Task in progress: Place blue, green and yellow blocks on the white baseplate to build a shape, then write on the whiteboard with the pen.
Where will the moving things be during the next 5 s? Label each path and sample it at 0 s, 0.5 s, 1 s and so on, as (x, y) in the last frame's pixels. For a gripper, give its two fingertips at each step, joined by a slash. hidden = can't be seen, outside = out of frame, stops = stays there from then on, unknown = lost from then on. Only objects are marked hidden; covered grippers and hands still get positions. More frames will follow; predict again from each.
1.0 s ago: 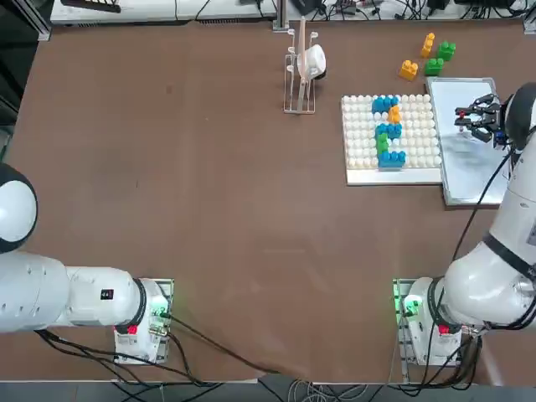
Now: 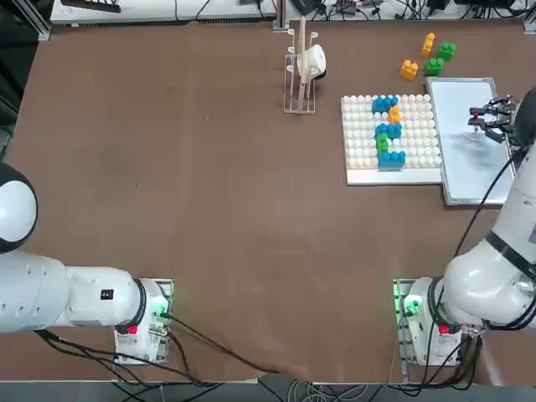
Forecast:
white marker pen with red cap: (476, 125) (474, 124) (467, 118) (459, 112) (465, 105) (471, 95) (462, 87) (456, 85) (453, 86) stops
right black robot gripper: (471, 111)/(469, 122) (469, 111)/(467, 122) (461, 106)/(459, 117) (452, 101)/(451, 112) (459, 94)/(457, 106) (463, 85)/(462, 96) (452, 77)/(453, 88) (444, 76)/(446, 87) (441, 79)/(442, 89) (438, 79)/(440, 89) (435, 77)/(437, 88)

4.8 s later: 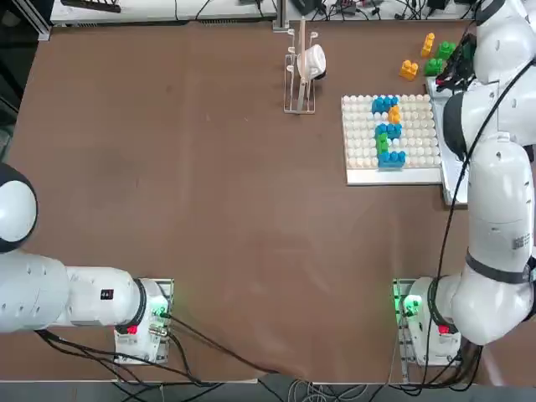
white marker pen with red cap: (451, 87) (448, 84) (440, 90) stops
right black robot gripper: (437, 79)/(439, 90) (434, 75)/(435, 85) (433, 70)/(435, 89) (433, 57)/(439, 79) (441, 39)/(452, 64) outside outside outside outside outside outside

